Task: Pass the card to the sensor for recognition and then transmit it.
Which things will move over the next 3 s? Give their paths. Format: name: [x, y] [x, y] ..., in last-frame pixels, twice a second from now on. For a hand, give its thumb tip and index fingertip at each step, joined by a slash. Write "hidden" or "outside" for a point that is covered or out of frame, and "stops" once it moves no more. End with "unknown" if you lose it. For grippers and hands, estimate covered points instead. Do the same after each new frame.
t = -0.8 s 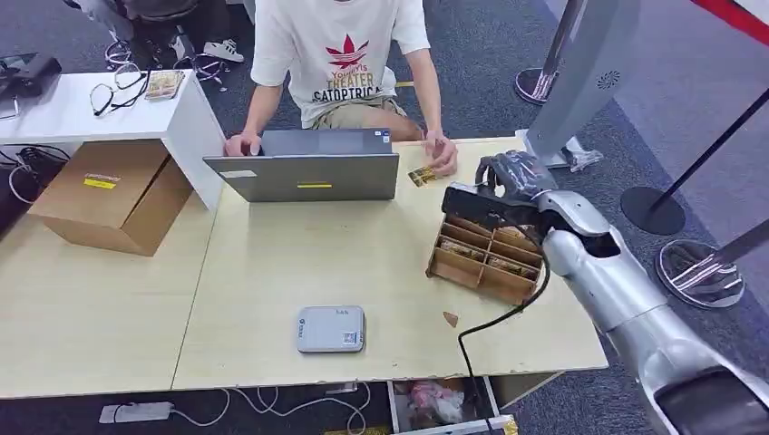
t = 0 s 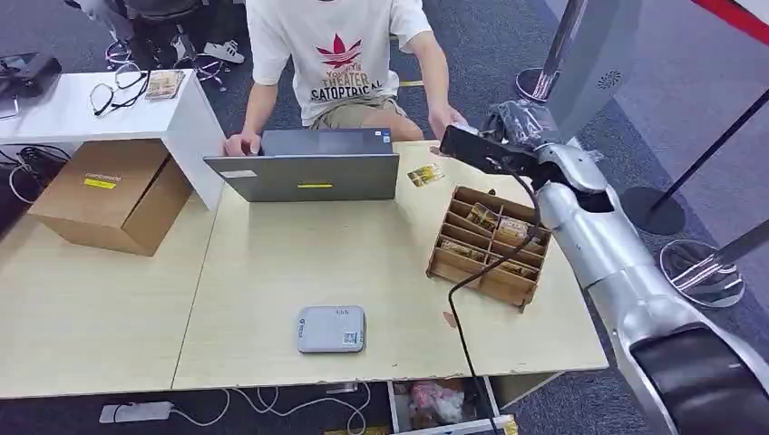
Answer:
silver robot hand: [473, 136]/[482, 127] [473, 137]/[484, 126] [471, 149]/[485, 118] [466, 169]/[487, 107] [456, 202]/[488, 137] [446, 234]/[489, 168] [437, 260]/[490, 192]
human hand on the left: [255, 151]/[239, 157] [255, 151]/[239, 157] [255, 151]/[240, 157] [256, 151]/[240, 157] [288, 141]/[277, 150] [320, 131]/[313, 142] [346, 123]/[342, 136]
human hand on the right: [440, 138]/[452, 147] [441, 139]/[453, 149] [436, 152]/[447, 161] [425, 174]/[434, 179] [422, 175]/[430, 181] [419, 175]/[427, 183] [417, 175]/[424, 185]

